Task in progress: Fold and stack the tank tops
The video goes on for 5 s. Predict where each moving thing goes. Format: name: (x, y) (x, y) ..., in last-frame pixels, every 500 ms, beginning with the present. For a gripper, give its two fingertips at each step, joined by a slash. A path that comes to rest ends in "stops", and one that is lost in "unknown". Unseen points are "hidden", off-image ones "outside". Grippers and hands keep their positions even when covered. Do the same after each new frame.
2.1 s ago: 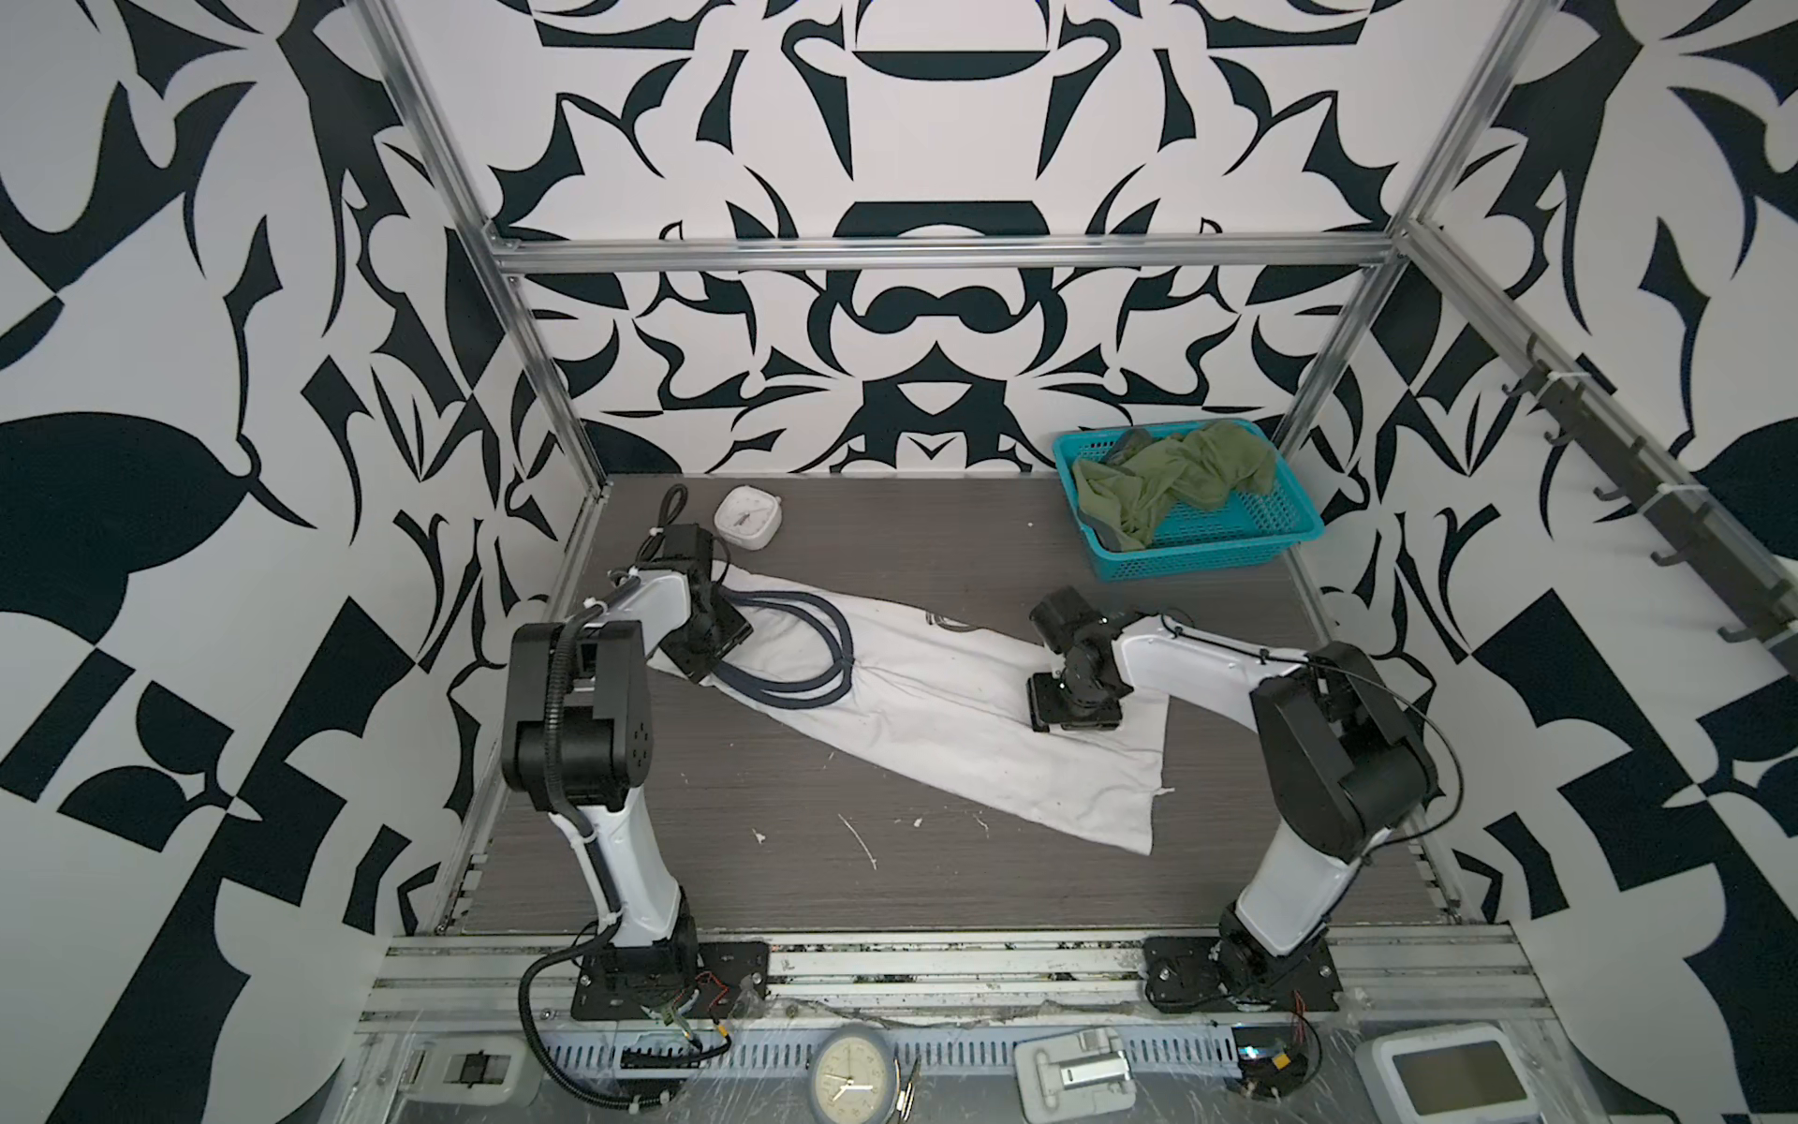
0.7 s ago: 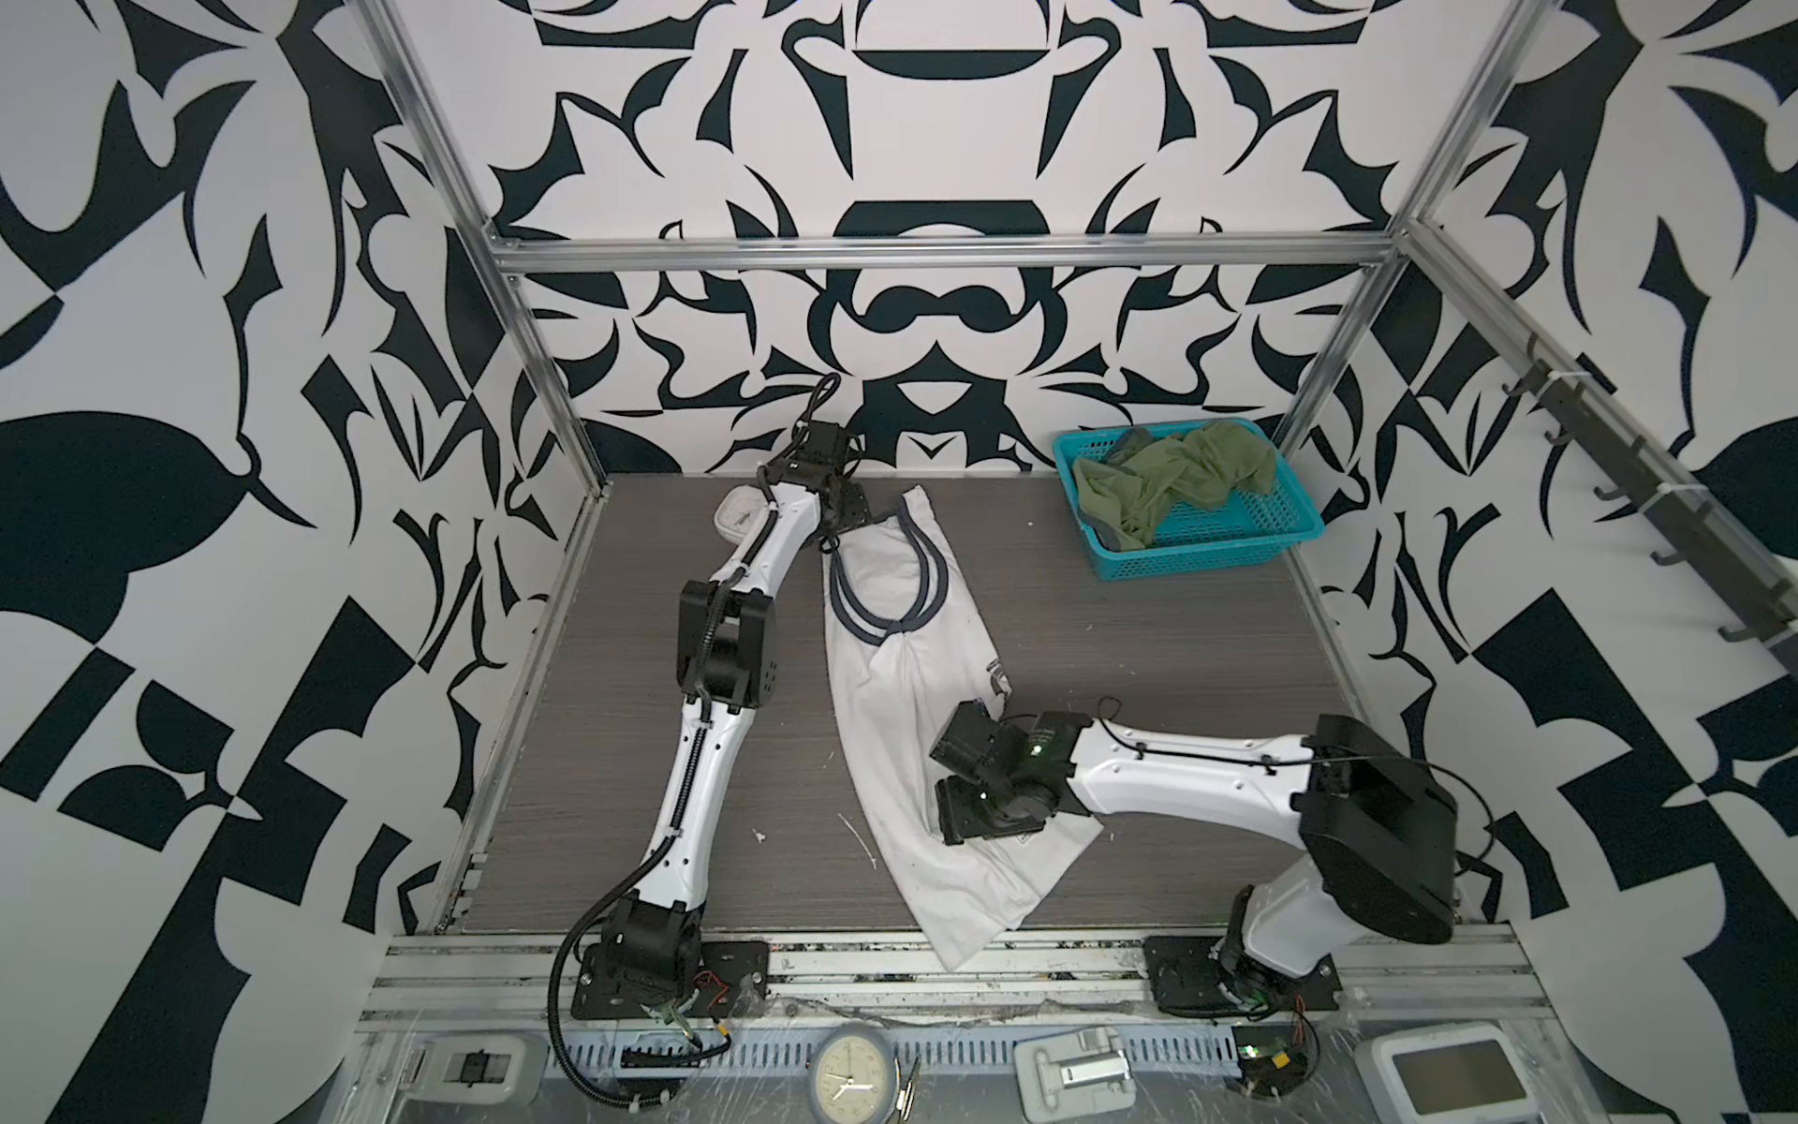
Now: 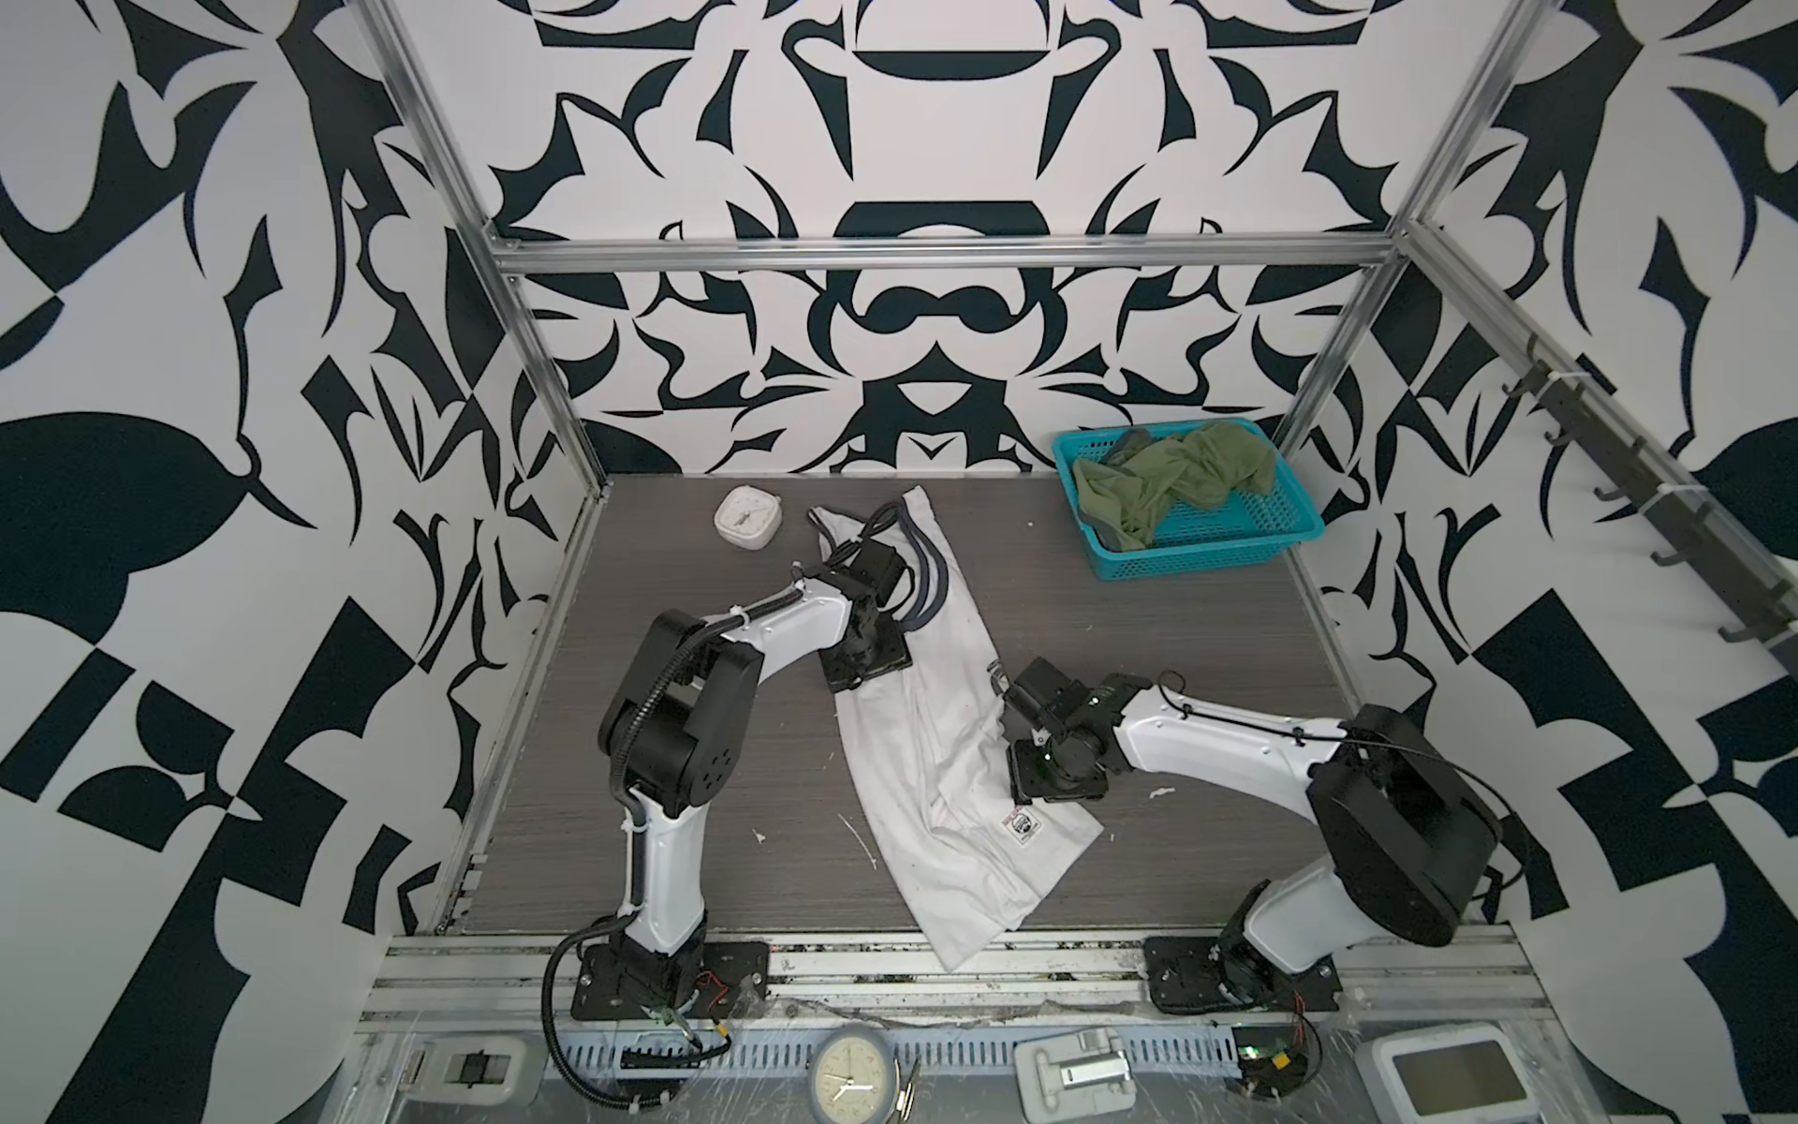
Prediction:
white printed tank top: (941, 733) (935, 685) (935, 680) (935, 680) (935, 680) (938, 663) (940, 645) (941, 630) (941, 618) stops
robot's left gripper: (853, 681)/(897, 665) (872, 607)/(914, 594) (858, 642)/(919, 628) (791, 836)/(845, 807) (833, 875)/(870, 855) (870, 881)/(874, 879) (892, 849)/(895, 848) (893, 626)/(896, 624) (878, 600)/(888, 594) (859, 599)/(889, 584) (878, 617)/(906, 605)
robot's right gripper: (1014, 792)/(1057, 790) (987, 828)/(1029, 827) (1001, 808)/(1044, 811) (1030, 836)/(1064, 847) (1014, 844)/(1037, 853) (1035, 874)/(1036, 874) (1036, 841)/(1036, 841) (1007, 635)/(1008, 635) (1004, 601)/(1005, 602) (993, 585)/(1028, 593) (976, 624)/(1005, 628)

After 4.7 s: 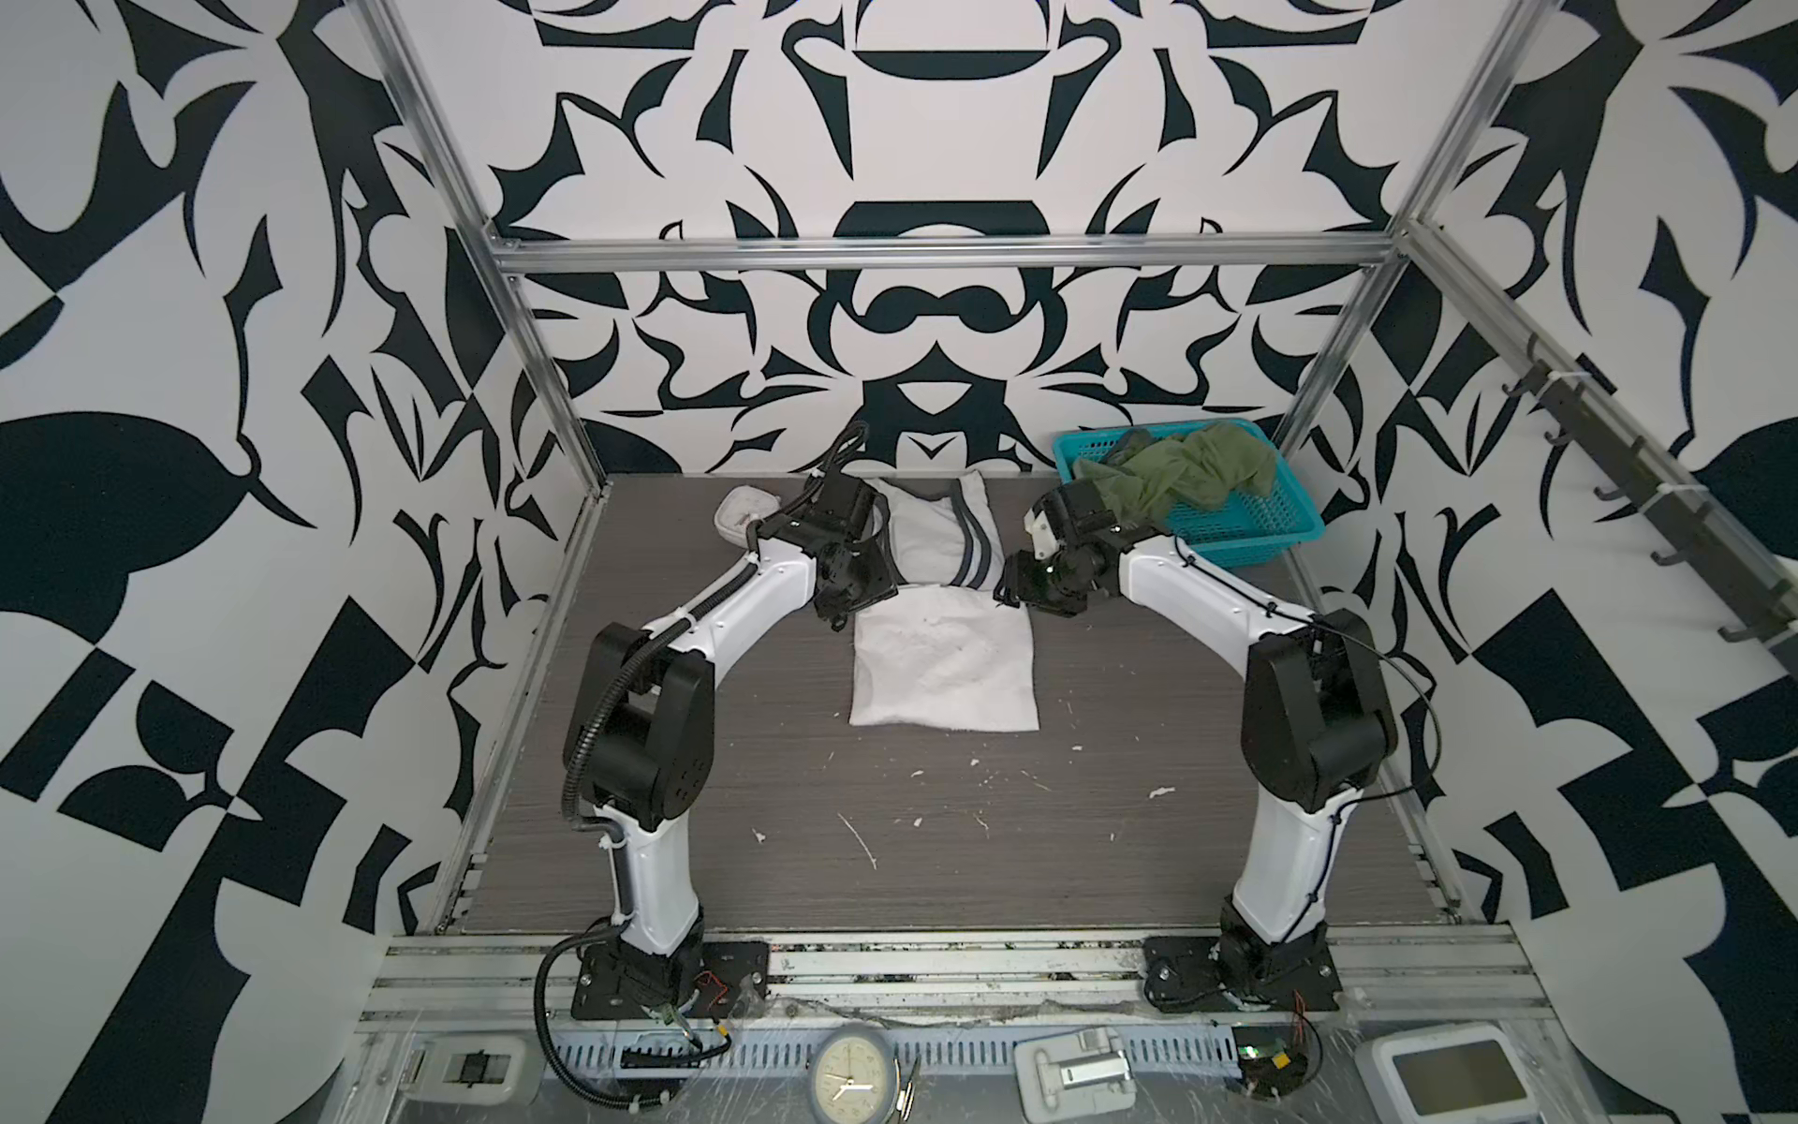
white printed tank top: (941, 613) (941, 613) (941, 613) (941, 613) (941, 613) (941, 613) (947, 618) (948, 650) (937, 669) (923, 662) (916, 638)
robot's left gripper: (859, 603)/(890, 589) (877, 619)/(905, 607) (847, 621)/(893, 603) (817, 751)/(860, 728) (850, 733)/(875, 715) (858, 727)/(867, 721) (860, 721)/(861, 720) (867, 737)/(868, 737) (862, 710)/(863, 710) (831, 613)/(832, 612) (837, 566)/(838, 565)
robot's right gripper: (993, 595)/(1025, 601) (981, 632)/(1011, 636) (1021, 626)/(1057, 631) (1038, 724)/(1070, 737) (1014, 717)/(1034, 729) (1022, 723)/(1022, 724) (1034, 726)/(1034, 726) (1046, 743)/(1047, 743) (1035, 698)/(1035, 698) (1001, 609)/(1002, 609) (986, 572)/(986, 572)

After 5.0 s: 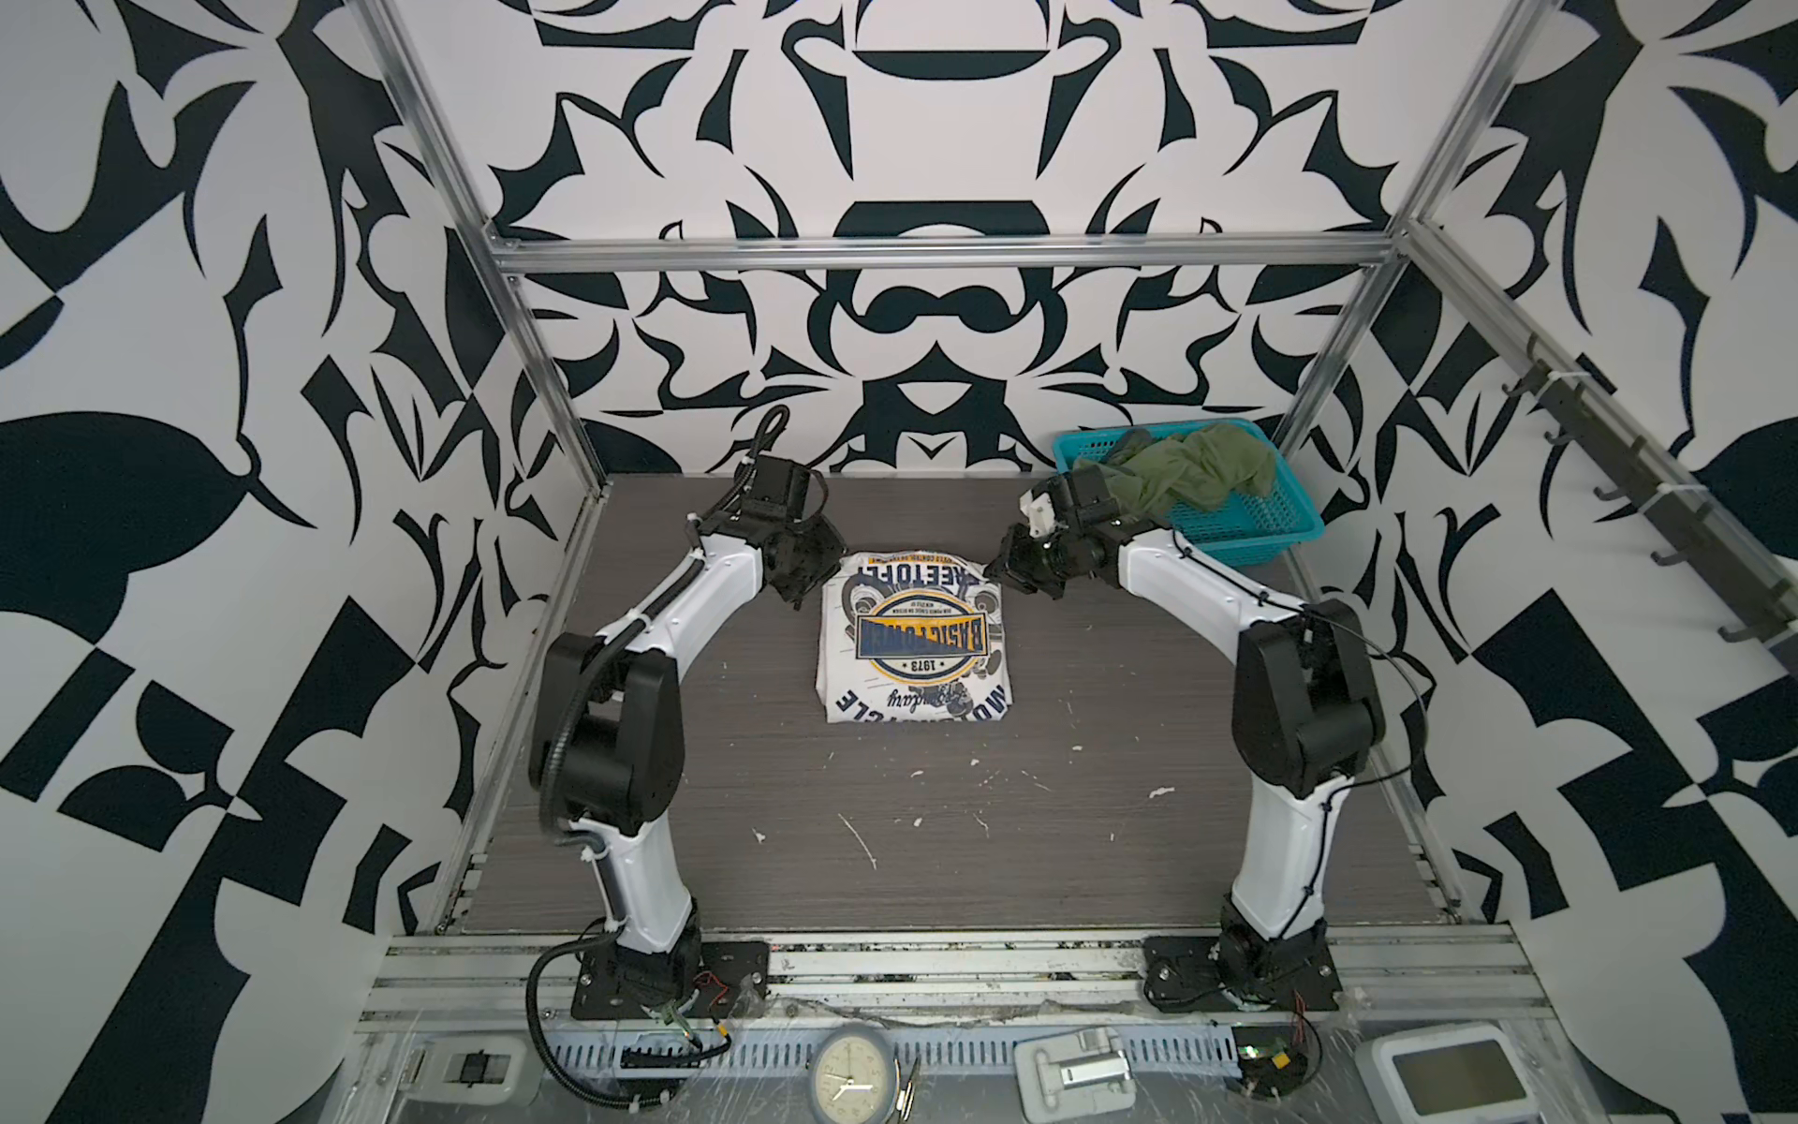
white printed tank top: (916, 638) (913, 638) (913, 638) (925, 631) (927, 629) (927, 629) (927, 629) (843, 635) (777, 633) (741, 625) (716, 617)
robot's left gripper: (837, 566)/(838, 565) (803, 571)/(833, 544) (855, 572)/(887, 551) (840, 579)/(869, 560) (801, 568)/(849, 544) (878, 667)/(944, 655) (895, 658)/(959, 656) (779, 704)/(844, 697) (703, 675)/(766, 661) (616, 658)/(675, 631) (706, 600)/(768, 584)
robot's right gripper: (986, 572)/(986, 572) (977, 561)/(1007, 573) (929, 573)/(959, 576) (953, 572)/(983, 576) (986, 558)/(1037, 563) (1066, 672)/(1133, 682) (1075, 682)/(1142, 696) (1070, 684)/(1136, 699) (1075, 681)/(1141, 698) (1086, 684)/(1155, 699) (1086, 688)/(1155, 704)

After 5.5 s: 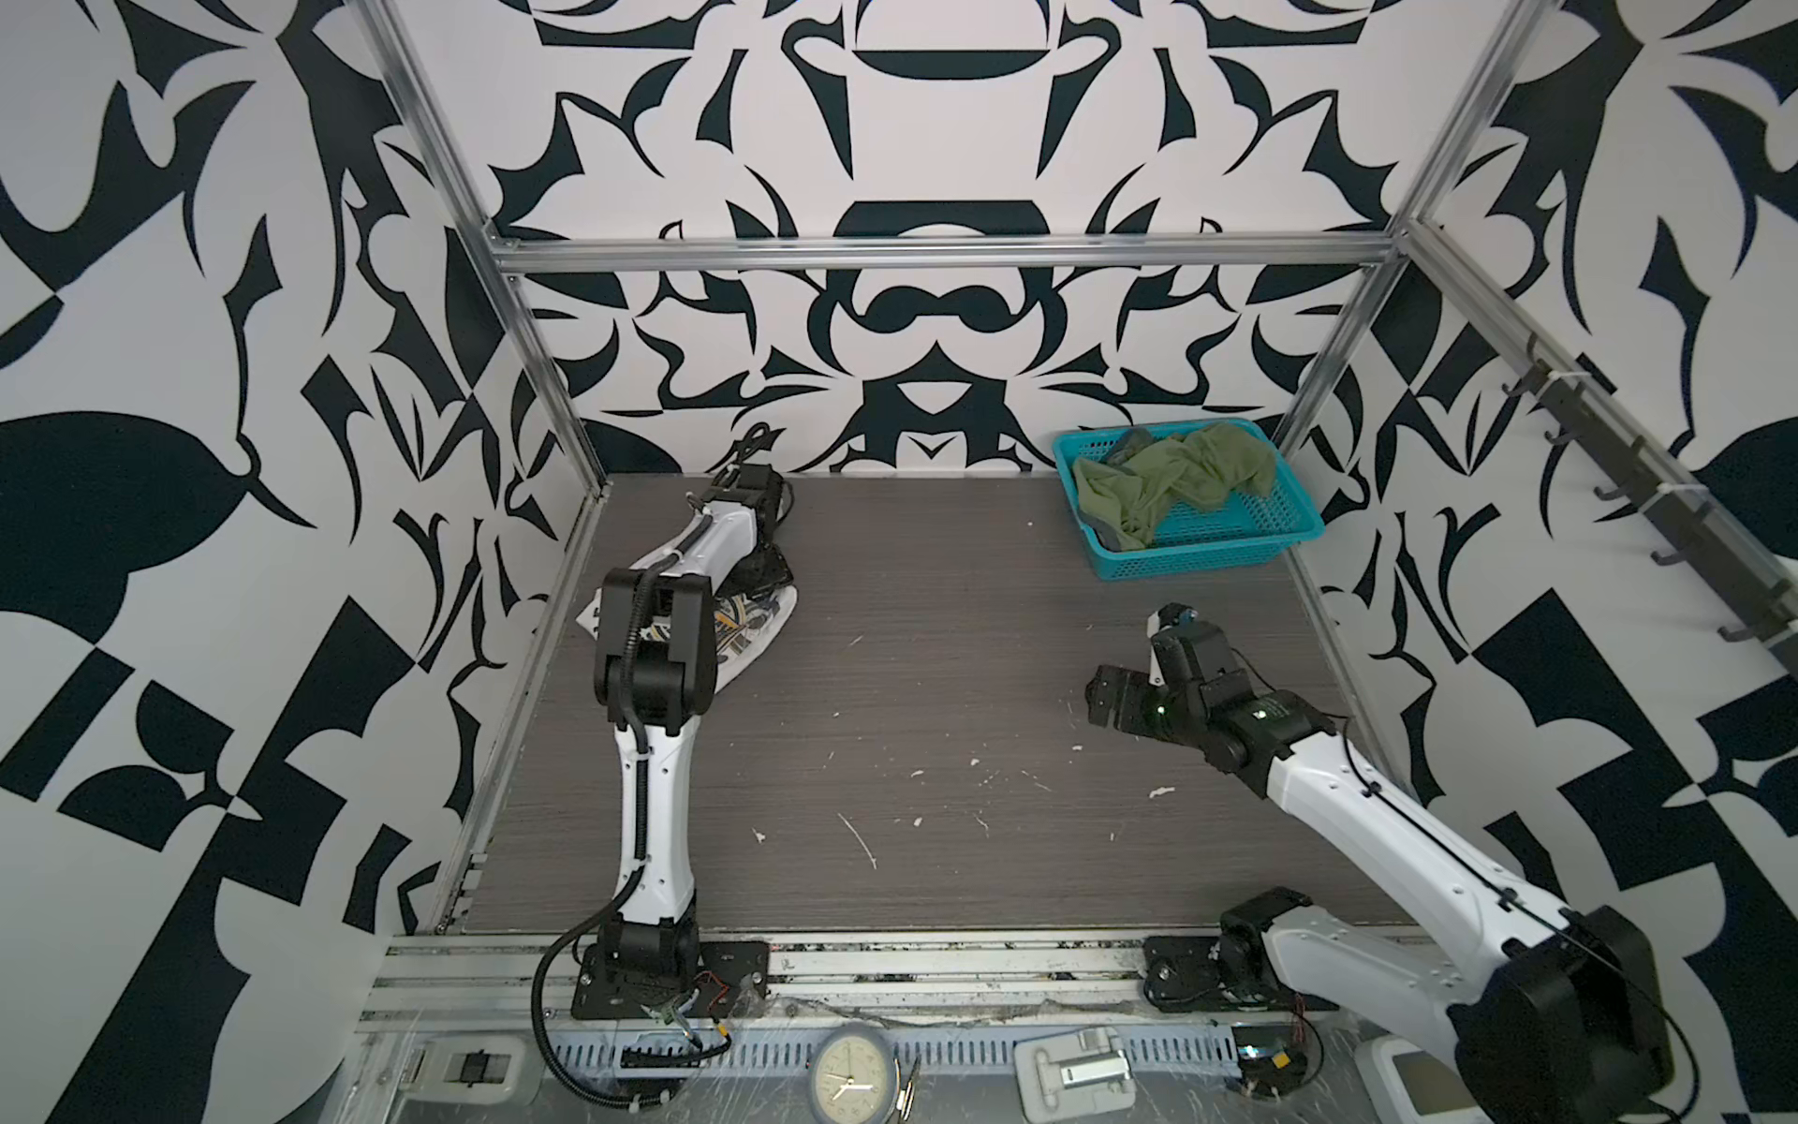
white printed tank top: (691, 610) (665, 591) stops
olive green tank top: (1166, 481) (1166, 481) (1166, 481) (1166, 481) (1166, 481) (1168, 485) (1169, 486) (1162, 475) (1128, 500) (1056, 583) (983, 666)
robot's left gripper: (714, 603)/(764, 586) (682, 567)/(720, 538) (678, 537)/(723, 505) (668, 622)/(727, 574) (680, 686)/(733, 639) (689, 704)/(740, 658) (688, 705)/(740, 659) (687, 704)/(739, 658) (690, 706)/(742, 660) (693, 713)/(743, 665) (774, 739)/(839, 710)
robot's right gripper: (1088, 691)/(1158, 706) (1094, 701)/(1164, 717) (1099, 696)/(1170, 710) (1121, 517)/(1191, 538) (1136, 475)/(1190, 503) (1130, 493)/(1161, 516) (1142, 501)/(1146, 503) (1157, 452)/(1162, 454) (1174, 350)/(1181, 352) (1024, 486)/(1039, 486) (1021, 648)/(1071, 651)

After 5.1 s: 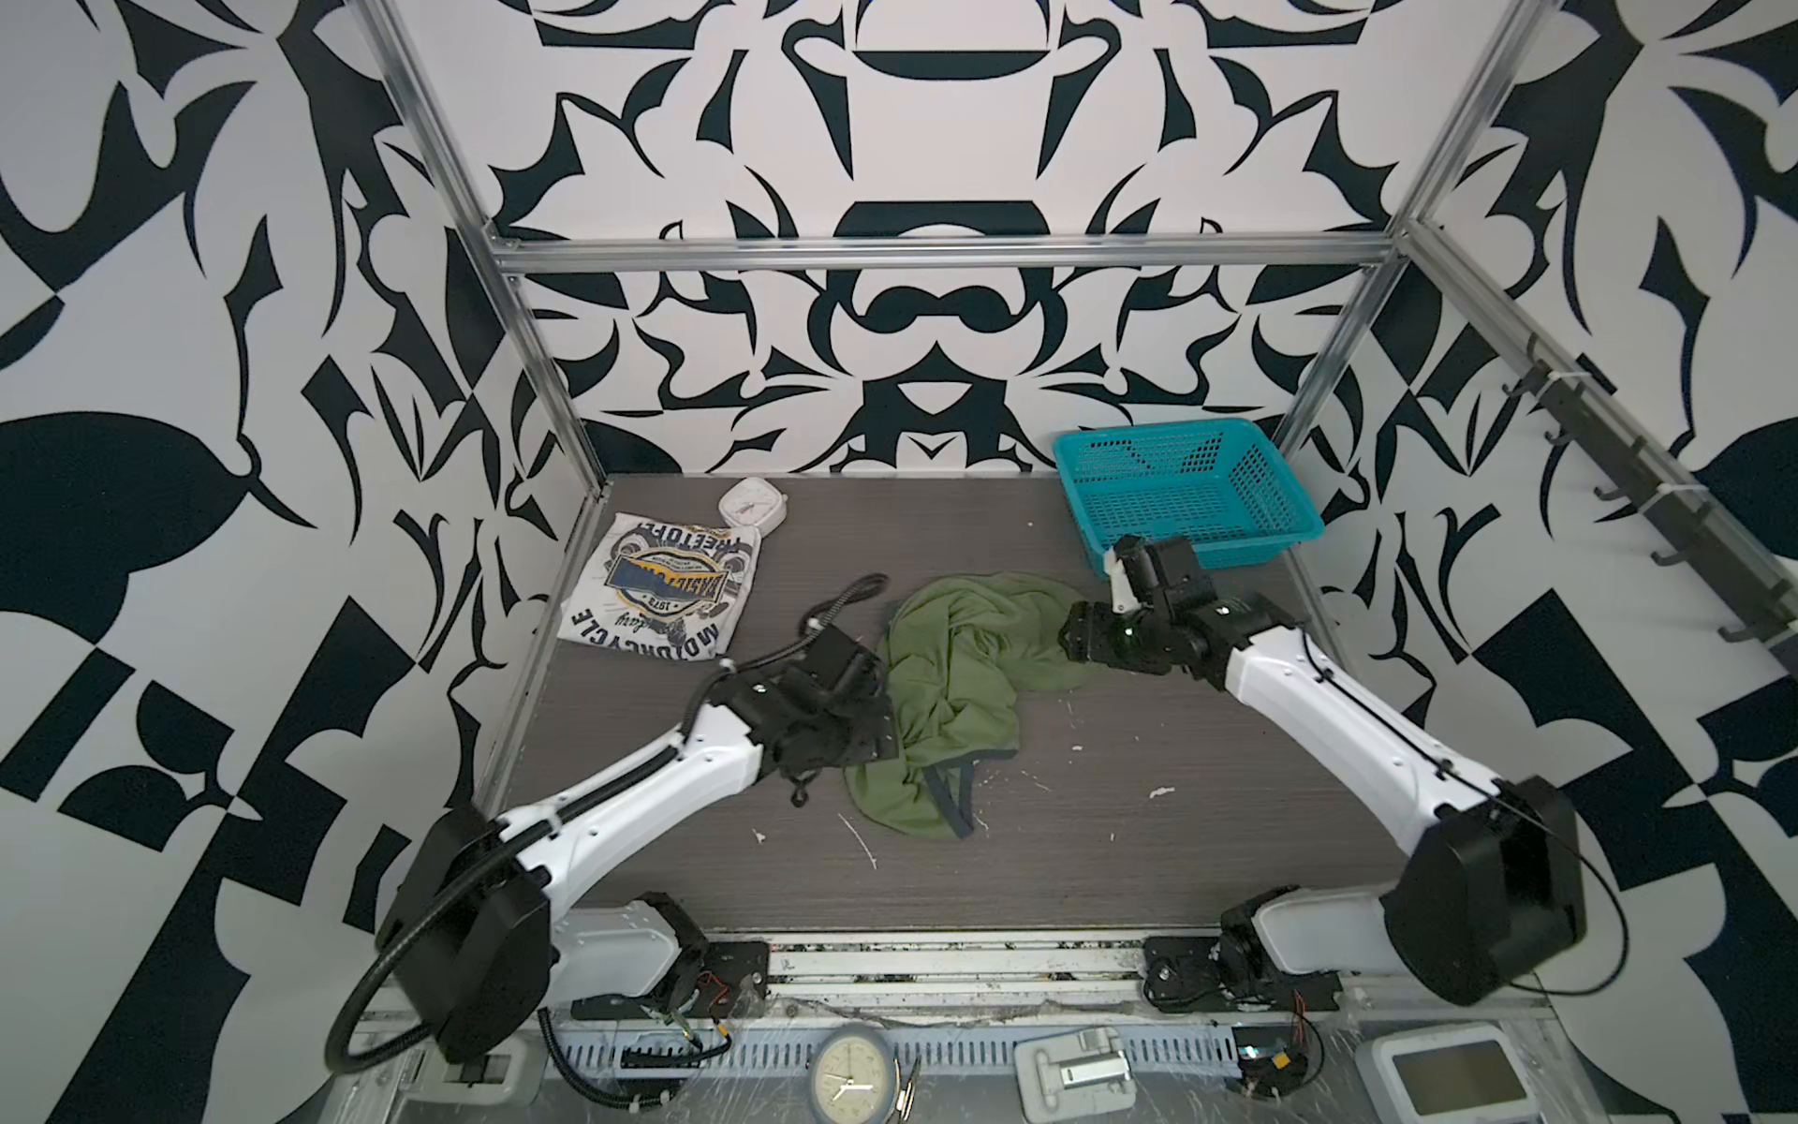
olive green tank top: (964, 688) (969, 688) (969, 688) (961, 687) (935, 687) (929, 675) (953, 644) (962, 700) (955, 700) stops
robot's left gripper: (823, 750)/(892, 737) (936, 736)/(998, 758) (939, 738)/(955, 743) (900, 694)/(902, 694) (798, 689)/(799, 689) (786, 672)/(788, 671) (732, 554)/(734, 554) (824, 604)/(825, 604) (814, 612)/(815, 612) stops
robot's right gripper: (1058, 638)/(1107, 646) (1103, 675)/(1151, 690) (1101, 692)/(1149, 707) (1089, 697)/(1134, 711) (1033, 689)/(1066, 698) (1051, 679)/(1051, 679) (1181, 525)/(1182, 525) (1069, 619)/(1118, 624) (1026, 796)/(1065, 794) (995, 835)/(1027, 836) (1019, 781)/(1019, 781)

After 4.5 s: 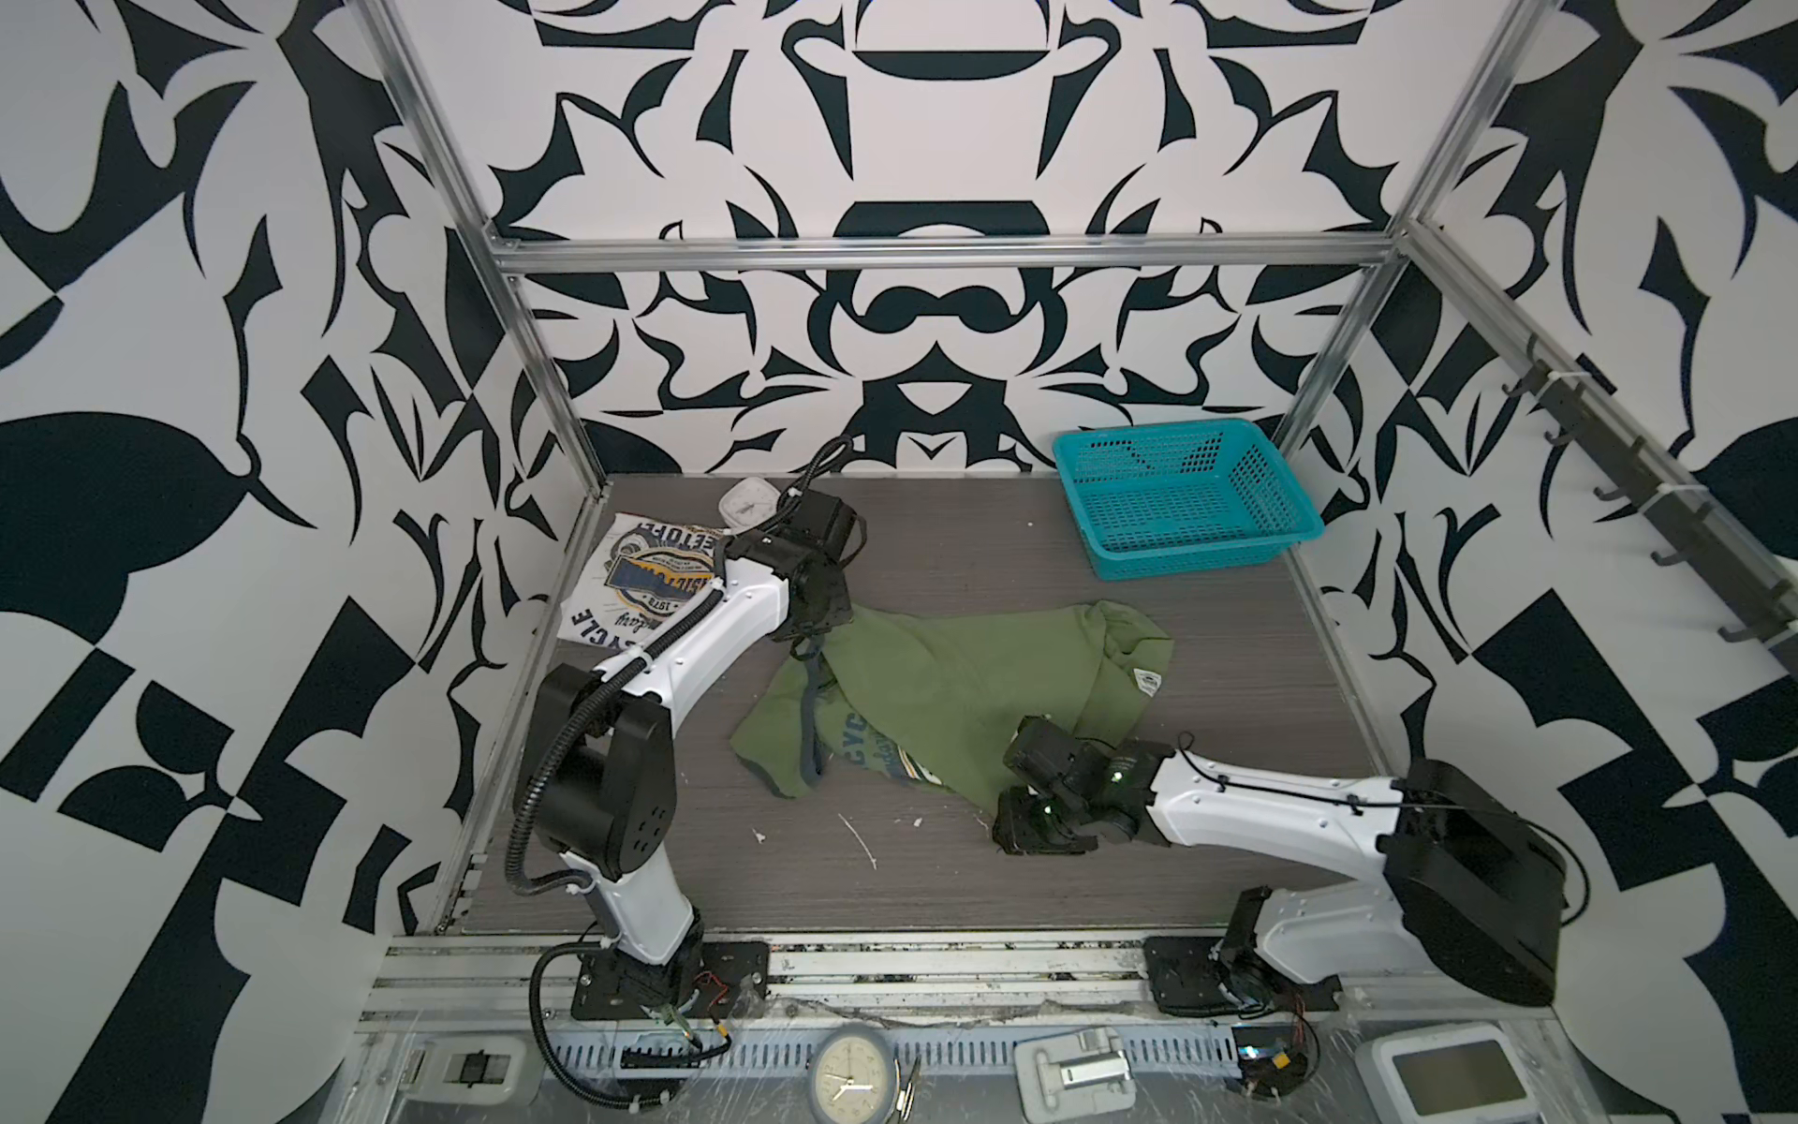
olive green tank top: (955, 700) (955, 694) (924, 576) (936, 615) (948, 653) (950, 671) (950, 674) (947, 659) (942, 619) (936, 580) (929, 561)
robot's left gripper: (814, 618)/(815, 618) (811, 620)/(812, 620) (768, 428)/(769, 427) (867, 586)/(876, 586) (804, 668)/(859, 660) (768, 762)/(809, 738) (813, 749)/(829, 739) (775, 662)/(776, 661) (670, 646)/(671, 646) (695, 633)/(696, 632) (614, 380)/(615, 379)
robot's right gripper: (995, 835)/(1029, 836) (1015, 793)/(1016, 793) (1165, 533)/(1166, 533) (1176, 611)/(1177, 611) (1181, 645)/(1182, 645) (1179, 648)/(1180, 648) (1174, 656)/(1175, 656) (1214, 639)/(1215, 639) (1271, 622)/(1272, 622) (1197, 620)/(1198, 620) (1259, 405)/(1259, 405)

